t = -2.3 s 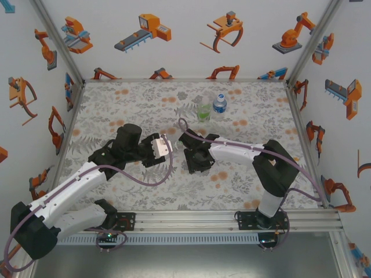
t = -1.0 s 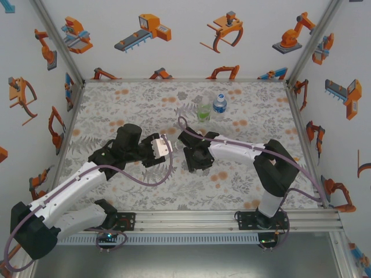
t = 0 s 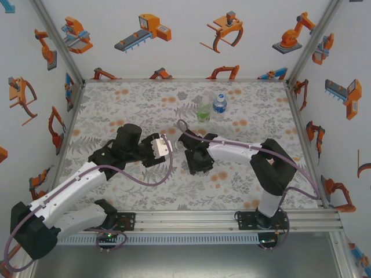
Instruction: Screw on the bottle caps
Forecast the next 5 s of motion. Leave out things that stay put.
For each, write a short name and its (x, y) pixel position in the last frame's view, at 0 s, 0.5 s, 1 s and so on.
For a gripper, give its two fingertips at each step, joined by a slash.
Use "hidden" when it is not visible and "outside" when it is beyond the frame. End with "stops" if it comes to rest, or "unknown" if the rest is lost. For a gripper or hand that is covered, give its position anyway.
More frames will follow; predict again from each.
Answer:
robot's right gripper: (192, 165)/(201, 163) (192, 161)/(201, 160) (195, 162)/(204, 161) (194, 161)/(203, 160) (194, 162)/(203, 161) (194, 163)/(203, 162) (197, 163)/(201, 162) (199, 157)/(203, 159) (214, 156)/(223, 158) (197, 157)/(207, 154) (196, 159)/(203, 156)

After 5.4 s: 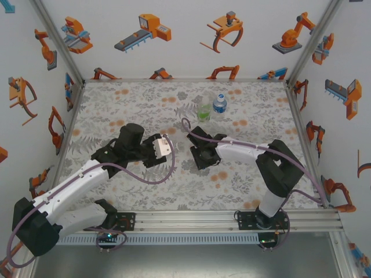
clear plastic bottle: (164, 152) (164, 152) (165, 155) (165, 158) (166, 161) (166, 162) (165, 163) (164, 164) (163, 168) (161, 169) (162, 166)
blue and white bottle cap: hidden hidden hidden hidden (188, 156) (185, 158) (184, 160) (183, 164) (182, 166) hidden (178, 169)
robot's left gripper: (167, 145)/(170, 156) (167, 145)/(170, 156) (169, 146)/(171, 158) (171, 152)/(171, 164) (171, 155)/(172, 167) (172, 155)/(172, 168) (170, 157)/(170, 169) (170, 160)/(170, 172) (168, 165)/(168, 176) (162, 169)/(162, 181) (165, 163)/(165, 174)
robot's right gripper: (196, 160)/(203, 158) (196, 156)/(202, 154) (191, 142)/(196, 138) (187, 153)/(189, 145) (183, 155)/(184, 147) (180, 157)/(180, 149) (178, 163)/(177, 154) (177, 168)/(176, 160) (173, 166)/(175, 159) (172, 161)/(176, 161) (177, 153)/(181, 156)

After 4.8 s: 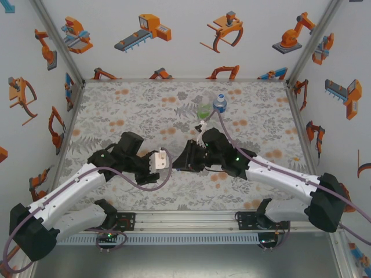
clear plastic bottle: (161, 169) (165, 160) (168, 158) (168, 160) (168, 160) (167, 159) stops
blue and white bottle cap: (178, 169) hidden (186, 153) (186, 156) stops
robot's left gripper: (163, 166)/(164, 178) (171, 152)/(172, 164) (173, 150)/(174, 162) (176, 156)/(175, 168) (176, 158)/(175, 170) (170, 156)/(171, 168) (169, 154)/(170, 165) (173, 152)/(173, 164) (173, 155)/(174, 166) stops
robot's right gripper: (174, 156)/(179, 159) (172, 152)/(181, 155) (182, 150)/(190, 140) (182, 164)/(181, 151) (180, 163)/(180, 154) (180, 147)/(185, 145) (185, 142)/(190, 145) (184, 139)/(190, 132) (186, 162)/(185, 149) (184, 160)/(183, 151) (181, 152)/(184, 146)

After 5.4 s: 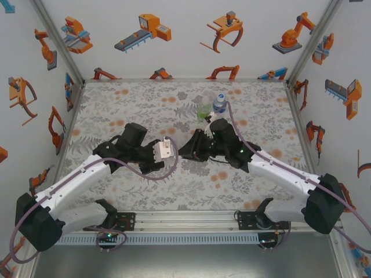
clear plastic bottle: (165, 156) (167, 156) (167, 156) (164, 149) (152, 143) (153, 145) (154, 145) (156, 146) (159, 149) (165, 158) (169, 165)
blue and white bottle cap: (183, 155) (187, 152) (195, 166) (198, 165) hidden hidden hidden hidden hidden (194, 155) (192, 160)
robot's left gripper: (166, 154)/(167, 165) (171, 152)/(172, 164) (173, 153)/(174, 165) (169, 143)/(172, 154) (155, 137)/(162, 146) (154, 140)/(161, 149) (155, 140)/(162, 150) (156, 141)/(162, 150) (161, 144)/(166, 154) (172, 154)/(172, 166) (177, 159)/(176, 172)
robot's right gripper: (181, 144)/(185, 147) (181, 136)/(188, 141) (188, 129)/(197, 128) (196, 138)/(203, 137) (194, 154)/(202, 152) (192, 160)/(200, 156) (191, 158)/(198, 155) (189, 158)/(194, 155) (187, 153)/(192, 149) (190, 155)/(192, 147) (189, 162)/(189, 152)

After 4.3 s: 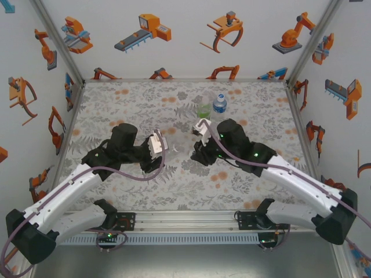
clear plastic bottle: (163, 155) (168, 162) (170, 166) (170, 166) (170, 168) (170, 170) (168, 170) (167, 165) (171, 162) (175, 161) (177, 166)
blue and white bottle cap: (195, 153) (193, 158) (191, 162) (190, 163) (189, 165) (188, 168) hidden (188, 159) (191, 158) (195, 156) (195, 162)
robot's left gripper: (167, 149)/(169, 160) (176, 159)/(175, 171) (178, 159)/(176, 172) (178, 160)/(176, 173) (178, 162)/(176, 175) (178, 169)/(176, 180) (176, 168)/(174, 180) (172, 160)/(172, 172) (175, 155)/(176, 167) (182, 154)/(183, 166) (184, 161)/(183, 173)
robot's right gripper: (188, 150)/(191, 144) (191, 159)/(191, 150) (188, 166)/(188, 156) (185, 167)/(185, 157) (185, 170)/(184, 161) (186, 180)/(182, 172) (182, 179)/(180, 170) (179, 153)/(184, 151) (189, 146)/(193, 150) (193, 134)/(204, 130) (193, 164)/(192, 147)

